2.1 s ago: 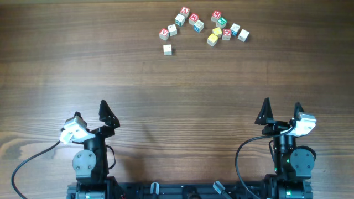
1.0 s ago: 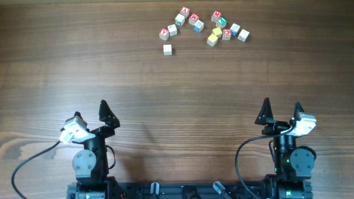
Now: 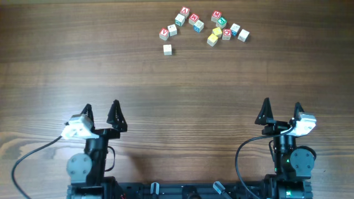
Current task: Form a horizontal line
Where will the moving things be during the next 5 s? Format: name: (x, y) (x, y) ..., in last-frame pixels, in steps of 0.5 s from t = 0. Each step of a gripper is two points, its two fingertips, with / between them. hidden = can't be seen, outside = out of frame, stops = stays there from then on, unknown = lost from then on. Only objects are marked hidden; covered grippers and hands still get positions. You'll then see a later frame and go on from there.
left gripper: (88, 104)/(116, 100) (85, 60)/(117, 59) (114, 11)/(143, 9) (154, 1)/(173, 2) (159, 9)/(170, 10) (163, 20)/(172, 23) (163, 29)/(171, 36) (166, 40)/(172, 47) (173, 56)/(179, 63) (177, 73)/(186, 76) (176, 78)/(186, 80)

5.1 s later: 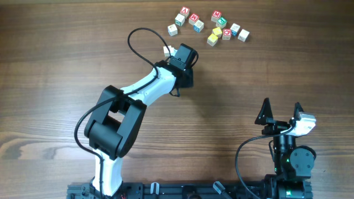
left gripper: (176, 78)/(185, 80) (175, 75)/(188, 76) (178, 67)/(191, 68) (122, 113)/(137, 117) (118, 117)/(134, 124) stops
right gripper: (267, 98)/(298, 102) (267, 98)/(298, 102) (267, 98)/(298, 102) (267, 98)/(298, 102) (264, 99)/(291, 102) (249, 97)/(262, 97) (241, 66)/(258, 64) (232, 20)/(244, 19) (221, 5)/(231, 6) (209, 2)/(221, 4) (209, 12)/(220, 15)

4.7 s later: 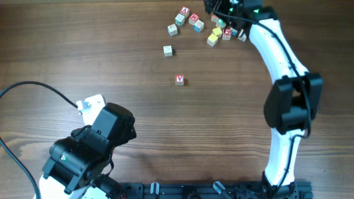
yellow and white letter block: (217, 33) (217, 33) (217, 33) hidden hidden hidden (188, 80) stops
right gripper: (206, 2)/(218, 3) (211, 18)/(221, 23) (213, 28)/(223, 35) (214, 33)/(222, 38) (217, 46)/(225, 50) (205, 61)/(213, 63) (188, 76)/(197, 77) (189, 59)/(199, 60) (203, 25)/(212, 26) (210, 22)/(220, 24) (215, 23)/(225, 25)

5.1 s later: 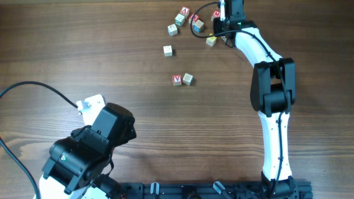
green letter block: hidden hidden (216, 49) hidden hidden hidden (207, 81) hidden hidden (207, 81) (207, 81)
right gripper: (216, 23)/(226, 25) (216, 23)/(225, 25) (215, 39)/(222, 43) (205, 64)/(213, 67) (198, 77)/(207, 79) (196, 80)/(205, 81) (189, 74)/(195, 76) (185, 74)/(189, 76) (183, 75)/(186, 77) stops

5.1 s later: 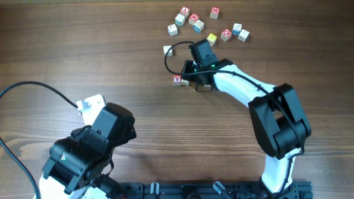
green letter block: (207, 81) (207, 81) (207, 81) hidden (207, 81) (206, 81) (201, 78) (201, 78) (197, 78) (196, 78) (195, 79)
right gripper: (183, 77)/(186, 78) (180, 75)/(184, 77) (195, 75)/(199, 77) (206, 85)/(209, 87) (211, 85)/(214, 87) (207, 82)/(209, 84) (201, 80)/(204, 82) (201, 80)/(204, 82) (199, 80)/(202, 82) stops

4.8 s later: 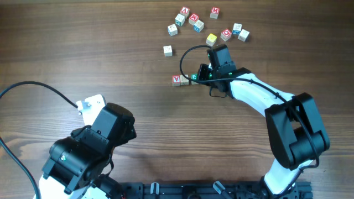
right gripper: (197, 80)/(200, 82) (196, 80)/(199, 82) (199, 79)/(202, 81) (197, 80)/(199, 82) (195, 81)/(198, 83) (198, 80)/(201, 82) (199, 80)/(201, 82) (197, 81)/(200, 84) (195, 83)/(198, 85) (180, 85)/(183, 87) (159, 81)/(163, 82)

